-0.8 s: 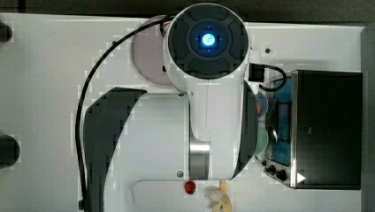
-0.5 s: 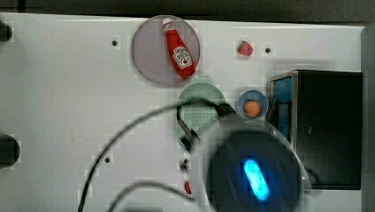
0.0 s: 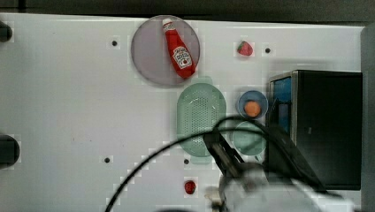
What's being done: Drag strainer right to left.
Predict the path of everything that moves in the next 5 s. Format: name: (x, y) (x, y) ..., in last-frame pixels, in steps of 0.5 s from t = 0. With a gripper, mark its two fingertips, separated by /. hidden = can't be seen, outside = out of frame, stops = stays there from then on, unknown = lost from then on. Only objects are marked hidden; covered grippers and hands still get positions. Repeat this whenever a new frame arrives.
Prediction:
green oval strainer: (202, 120) (202, 120) (202, 120) (202, 120) (198, 120) (185, 120) (165, 123) (146, 123) (128, 121) (107, 117) (87, 118)
gripper: (243, 181)/(215, 141) (216, 151)/(200, 124) (205, 146)/(198, 121) (202, 138)/(199, 114) (185, 141)/(183, 119) (168, 138)/(165, 115) (148, 144)/(146, 121) (132, 141)/(130, 117) (116, 137)/(116, 114) (92, 134)/(91, 110) (75, 136)/(76, 113)

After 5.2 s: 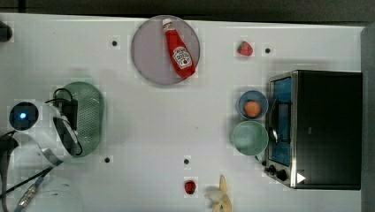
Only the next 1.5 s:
gripper: (68, 136)/(69, 112) (70, 141)/(71, 117) (74, 139)/(66, 111) (178, 112)/(154, 68)

